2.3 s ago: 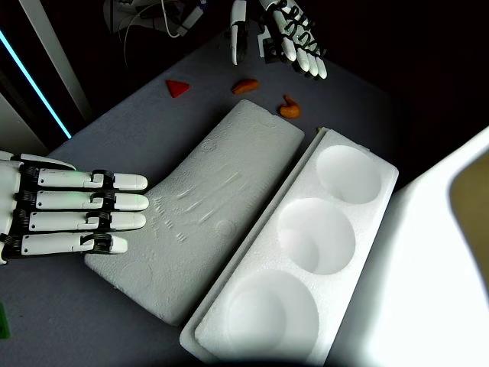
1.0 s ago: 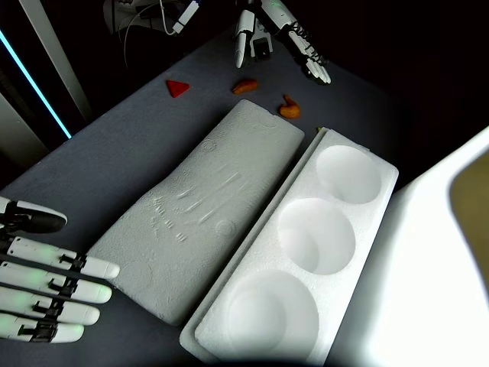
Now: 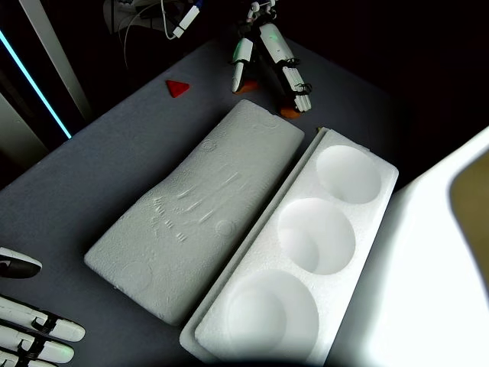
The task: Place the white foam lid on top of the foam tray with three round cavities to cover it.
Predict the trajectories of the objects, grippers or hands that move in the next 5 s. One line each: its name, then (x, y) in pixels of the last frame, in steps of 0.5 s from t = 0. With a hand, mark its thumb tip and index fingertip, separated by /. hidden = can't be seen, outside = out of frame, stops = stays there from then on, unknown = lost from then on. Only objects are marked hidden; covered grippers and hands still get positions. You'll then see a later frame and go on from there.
white foam lid: (199, 213) (199, 213) (199, 213) (200, 214) (201, 215) (203, 215) (203, 214) (200, 205) (198, 197) (207, 196) (201, 189)
left robot hand: (41, 267)/(85, 333) (59, 258)/(108, 321) (77, 255)/(127, 314) (84, 255)/(132, 319) (91, 254)/(137, 323) (99, 251)/(144, 317) (100, 247)/(144, 313) (88, 234)/(135, 306) (76, 222)/(126, 302) (77, 228)/(135, 321) (66, 218)/(126, 309)
right robot hand: (234, 92)/(302, 111) (228, 102)/(293, 125) (229, 108)/(294, 128) (231, 111)/(296, 130) (233, 113)/(298, 131) (232, 114)/(299, 132) (229, 113)/(298, 128) (229, 101)/(295, 109) (232, 83)/(302, 84) (246, 78)/(319, 71) (239, 72)/(311, 67)

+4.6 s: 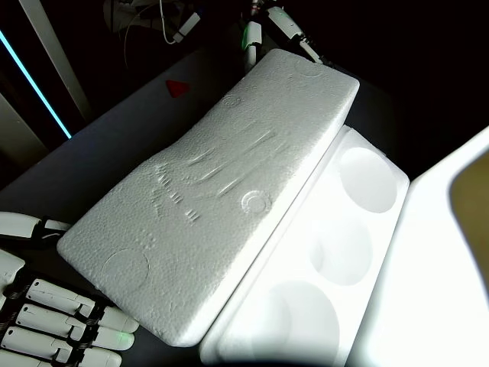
white foam lid: (209, 196) (198, 188) (193, 186) (211, 200) (246, 211) (267, 216) (281, 225) (295, 234) (310, 242) (309, 245) (306, 247)
left robot hand: (78, 230)/(138, 326) (63, 215)/(123, 305) (50, 209)/(108, 302) (67, 225)/(131, 327) (112, 241)/(174, 338) (126, 256)/(193, 359) (140, 271)/(200, 362) (154, 285)/(207, 365) (174, 297)/(219, 365) (184, 302)/(220, 365) (184, 307)/(218, 365)
right robot hand: (249, 77)/(323, 69) (236, 71)/(308, 67) (234, 64)/(306, 58) (249, 73)/(325, 63) (273, 86)/(349, 72) (294, 83)/(376, 68) (299, 97)/(380, 81) (305, 111)/(384, 93) (310, 123)/(388, 105) (313, 127)/(389, 111) (313, 128)/(388, 113)

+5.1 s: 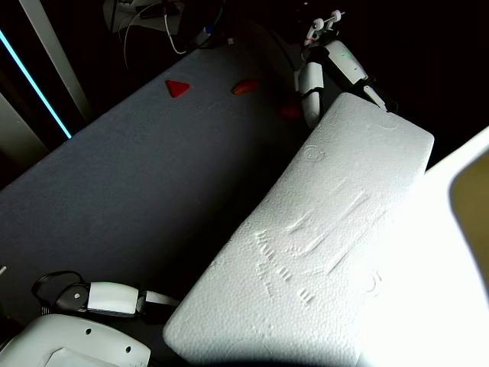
left robot hand: (184, 308)/(219, 365) (175, 312)/(206, 365) (157, 326)/(191, 365) (164, 314)/(202, 365) (165, 311)/(207, 365) (153, 316)/(196, 365) (143, 333)/(181, 365) (136, 337)/(176, 365) (121, 311)/(178, 358) (92, 234)/(175, 287) (73, 178)/(163, 202)
right robot hand: (313, 128)/(387, 113) (300, 131)/(372, 115) (296, 125)/(374, 111) (302, 123)/(380, 107) (302, 125)/(378, 109) (294, 122)/(372, 108) (294, 123)/(370, 110) (291, 122)/(365, 109) (288, 104)/(366, 99) (267, 77)/(353, 84) (246, 63)/(335, 73)

